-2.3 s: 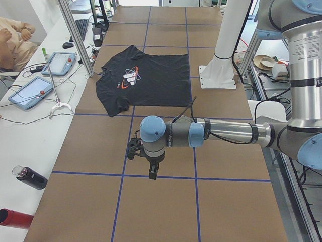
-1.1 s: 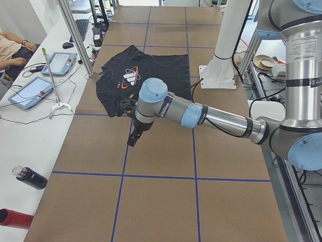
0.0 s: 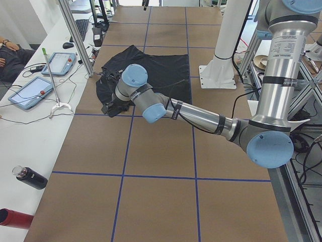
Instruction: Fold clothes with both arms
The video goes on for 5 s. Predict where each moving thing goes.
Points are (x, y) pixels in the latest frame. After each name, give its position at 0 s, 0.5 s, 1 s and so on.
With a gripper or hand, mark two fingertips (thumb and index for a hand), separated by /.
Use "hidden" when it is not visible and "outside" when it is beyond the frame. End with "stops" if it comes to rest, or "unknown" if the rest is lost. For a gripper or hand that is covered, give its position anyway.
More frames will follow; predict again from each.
robot's left gripper: (107, 112)/(122, 103) (108, 111)/(123, 103) (109, 111)/(124, 103) (110, 112)/(124, 103) (109, 113)/(124, 104) (109, 113)/(124, 104) (109, 113)/(124, 104) (109, 112)/(124, 104) (109, 112)/(124, 104) (109, 112)/(123, 103) (102, 106)/(115, 97)
robot's right gripper: (145, 10)/(143, 6) (136, 29)/(136, 25) (132, 41)/(132, 37) (133, 47)/(133, 42) (133, 48)/(133, 45) (133, 47)/(133, 47) (130, 46)/(130, 45) (128, 54)/(128, 54) (129, 63)/(129, 63) (129, 65)/(129, 63) (125, 57)/(128, 51)

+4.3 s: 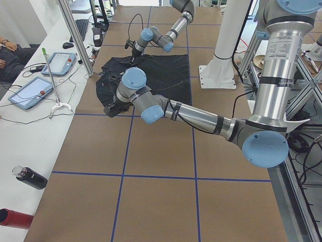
hand on the left: (3, 60)/(6, 63) (5, 60)/(8, 62) (8, 59)/(11, 62) (10, 59)/(13, 62) stops
hand on the right: (10, 48)/(14, 50) (12, 48)/(16, 51) (15, 48)/(19, 51) (17, 49)/(22, 51) stops
robot's left gripper: (109, 112)/(124, 104) (106, 108)/(120, 100) (101, 107)/(112, 98) (100, 110)/(107, 100) (106, 115)/(109, 105) (109, 117)/(111, 109) (109, 117)/(111, 112) (109, 117)/(111, 113) (110, 115)/(110, 114) (109, 108)/(109, 108) (109, 92)/(109, 92)
robot's right gripper: (129, 64)/(129, 64) (127, 63)/(128, 59) (126, 46)/(128, 40) (134, 29)/(135, 24) (138, 25)/(137, 20) stops

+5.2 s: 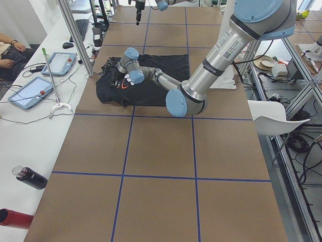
robot's left gripper: (111, 87)/(111, 87) (112, 83)/(112, 82) (110, 84)/(110, 84) (114, 83)/(117, 76) (129, 82)/(133, 73) (150, 88)/(154, 78) (170, 99)/(173, 89) (182, 106)/(183, 96) (188, 105)/(189, 98) (189, 105)/(189, 100) (189, 107)/(189, 101)
robot's right gripper: (138, 25)/(137, 20) (138, 25)/(137, 20) (138, 26)/(138, 21) (139, 27)/(139, 22) (148, 32)/(148, 28) (166, 41)/(166, 36) (176, 44)/(176, 39) stops

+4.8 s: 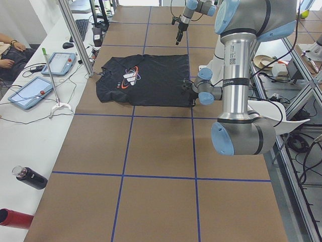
black printed T-shirt: (144, 80) (144, 80) (144, 80) (144, 80) (144, 80) (144, 80) (144, 80) (144, 80) (144, 80) (148, 79) (156, 77)
robot's left gripper: (189, 106)/(189, 101) (189, 106)/(189, 103) (189, 107)/(189, 104) (189, 105)/(189, 105) (188, 103)/(188, 103) (188, 102)/(188, 102) (187, 102)/(187, 102) (186, 102)/(186, 102) (186, 102)/(186, 102) (187, 96)/(187, 96) (197, 78)/(197, 78)
robot's right gripper: (177, 45)/(177, 40) (177, 45)/(177, 40) (177, 45)/(177, 40) (178, 45)/(178, 40) (179, 48)/(179, 43) (183, 54)/(183, 49) (186, 56)/(186, 52) (187, 56)/(187, 54) (187, 55)/(187, 55) (186, 52)/(186, 52) (197, 38)/(197, 38)

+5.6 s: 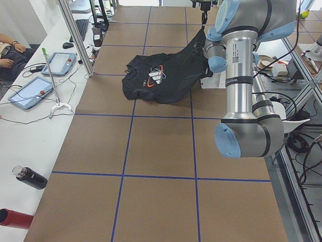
black printed T-shirt: (165, 75) (158, 76) (152, 78) (150, 78) (149, 77) stops
robot's left gripper: (204, 74)/(204, 74) (182, 77)/(182, 77) (157, 74)/(157, 74) (139, 73)/(139, 73) (127, 87)/(127, 86) (124, 95)/(124, 95) (124, 94)/(124, 94) (124, 94)/(124, 94) (124, 94)/(124, 93) (123, 94)/(126, 87) (133, 96)/(138, 87)
robot's right gripper: (202, 29)/(202, 29) (180, 35)/(180, 35) (163, 33)/(163, 33) (151, 32)/(151, 32) (145, 39)/(145, 39) (141, 45)/(141, 45) (140, 44)/(140, 44) (139, 43)/(139, 43) (139, 44)/(140, 44) (138, 44)/(140, 41) (139, 43)/(142, 37)

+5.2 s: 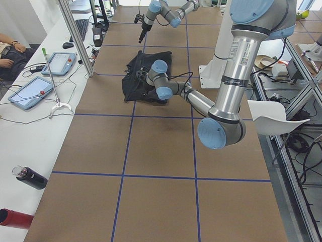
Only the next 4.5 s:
black printed T-shirt: (147, 78) (147, 78) (147, 79) (147, 81) (147, 82) (138, 88) (131, 92) (127, 94) stops
robot's left gripper: (140, 99)/(145, 89) (159, 103)/(162, 93) (163, 103)/(165, 96) (164, 100)/(164, 100) (158, 106)/(158, 106) (122, 111)/(122, 111) (98, 109)/(98, 109) (88, 115)/(95, 110) (89, 116)/(100, 109) (90, 116)/(100, 108)
robot's right gripper: (140, 43)/(143, 37) (140, 43)/(143, 37) (140, 43)/(143, 37) (140, 43)/(143, 37) (141, 44)/(144, 38) (142, 45)/(145, 39) (143, 46)/(145, 40) (143, 51)/(146, 45) (140, 62)/(144, 57) (145, 71)/(149, 66)

